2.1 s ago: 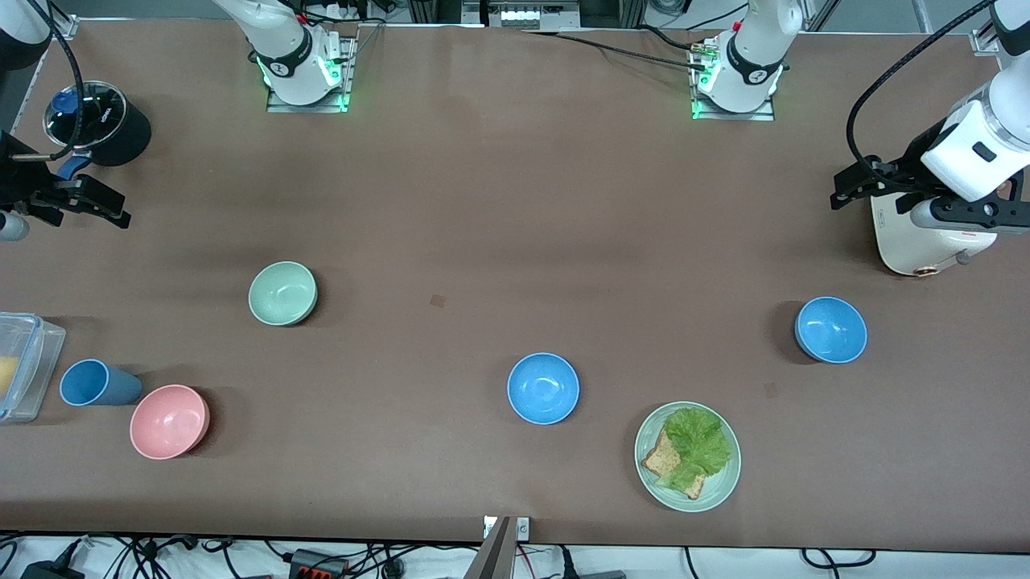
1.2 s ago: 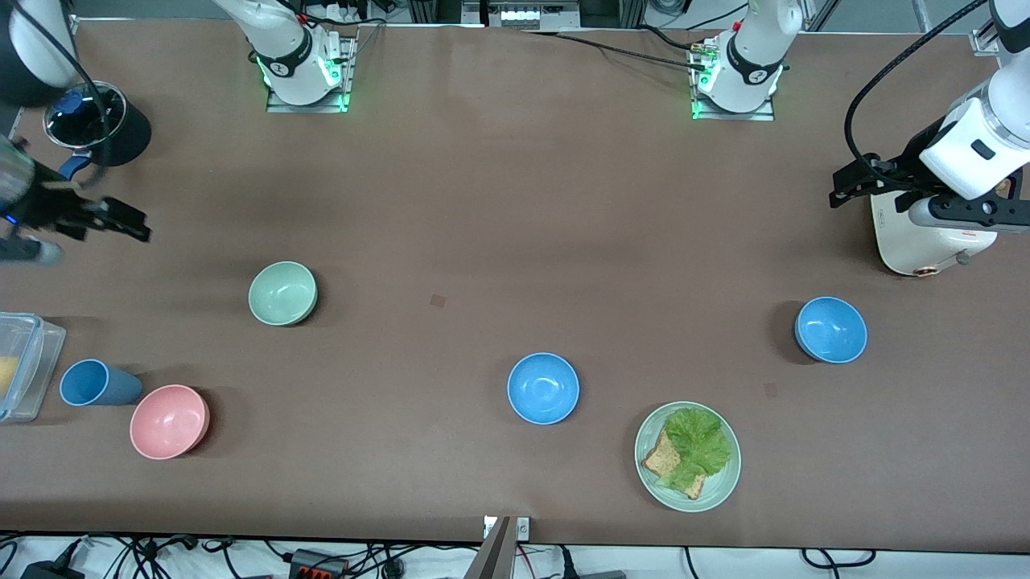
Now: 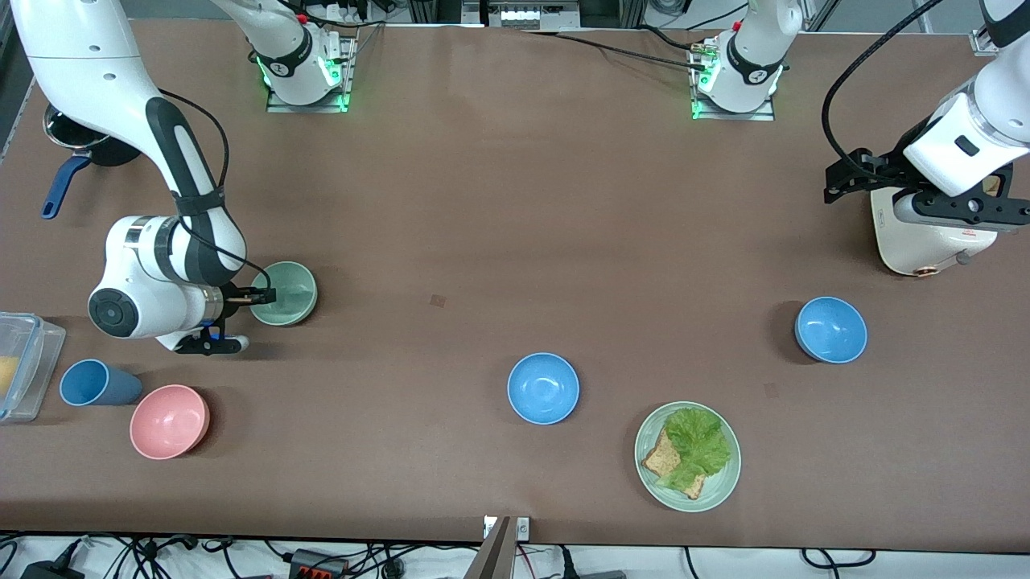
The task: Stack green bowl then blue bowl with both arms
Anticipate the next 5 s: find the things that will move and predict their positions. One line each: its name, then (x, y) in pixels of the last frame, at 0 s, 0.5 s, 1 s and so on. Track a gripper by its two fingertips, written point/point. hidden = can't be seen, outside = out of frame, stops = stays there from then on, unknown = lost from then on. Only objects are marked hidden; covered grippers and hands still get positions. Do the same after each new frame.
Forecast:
green bowl: (283, 294) (295, 296) (398, 282) (490, 268) (514, 267) (518, 267) stops
robot's left gripper: (828, 198)/(891, 204) (827, 198)/(890, 203) (829, 195)/(892, 201) (831, 198)/(891, 202) (851, 231)/(906, 229) (855, 259)/(911, 257) (848, 281)/(898, 282) (841, 302)/(886, 301) (837, 318)/(877, 317) (838, 326)/(867, 326) (844, 328)/(855, 328)
robot's right gripper: (242, 293)/(271, 293) (262, 295)/(264, 295) (363, 292)/(365, 291) (469, 266)/(471, 266) (487, 267)/(489, 267) (490, 266)/(507, 268) (390, 292)/(440, 298) (246, 306)/(298, 318) (138, 301)/(195, 310) (42, 281)/(106, 285) (47, 259)/(111, 261)

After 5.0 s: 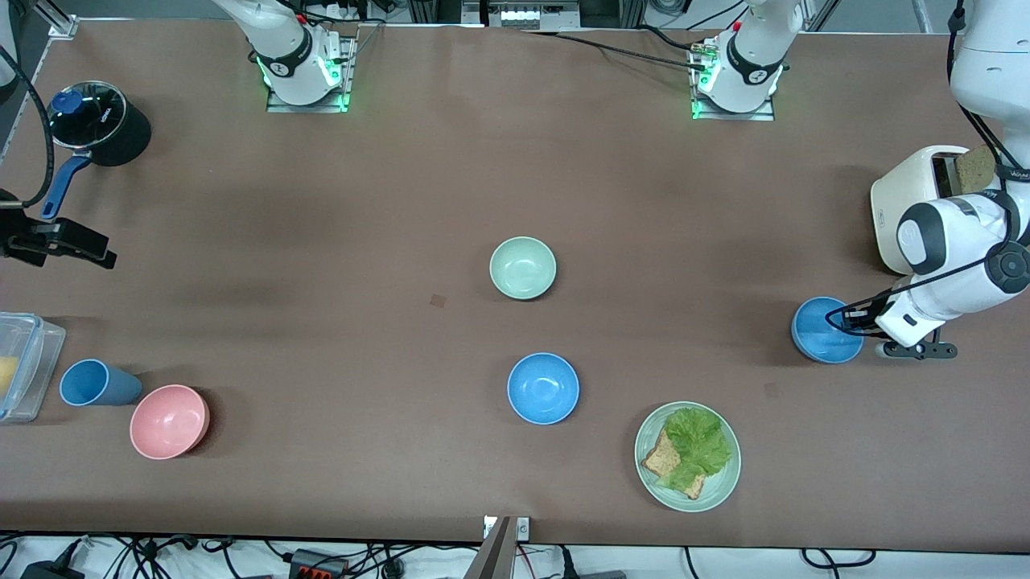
blue bowl: (827, 330) (803, 310) (715, 277) (628, 243) (552, 243) (520, 251) (521, 257) (522, 263) stops
robot's left gripper: (844, 328)/(855, 328) (832, 314)/(834, 314) (797, 274)/(800, 275) (660, 247)/(663, 247) (566, 242)/(568, 242) (549, 255)/(552, 255) (551, 258)/(553, 259) (546, 261)/(559, 263) (572, 279)/(592, 280) (662, 298)/(686, 301) (724, 304)/(750, 313)
robot's right gripper: (47, 259)/(111, 261) (64, 231)/(126, 233) stops

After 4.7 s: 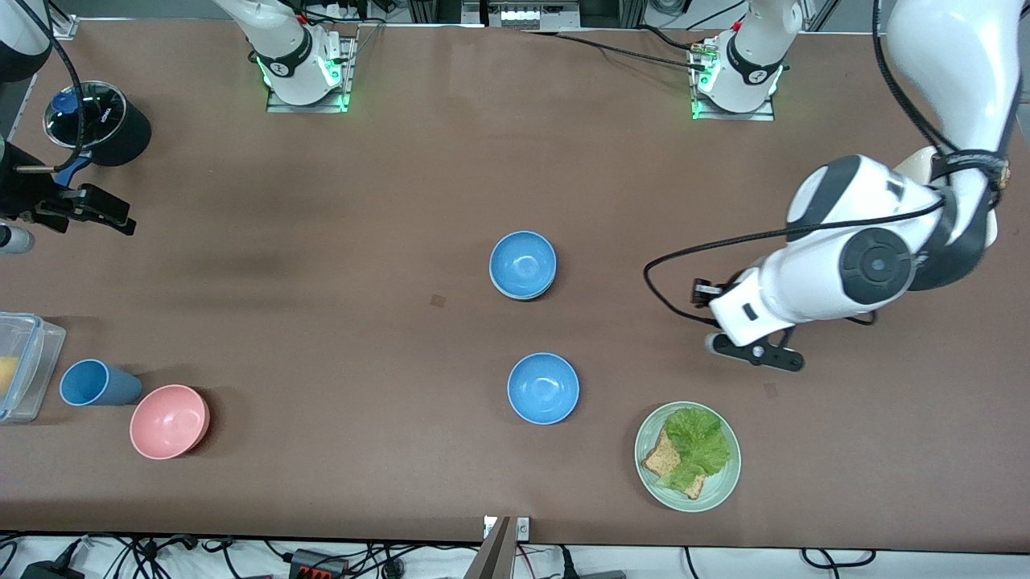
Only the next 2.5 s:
robot's left gripper: (696, 301)/(721, 307) (738, 306)/(770, 318) (783, 281)/(841, 298) (846, 248)/(908, 257) (851, 231)/(915, 239) (834, 220)/(896, 224)

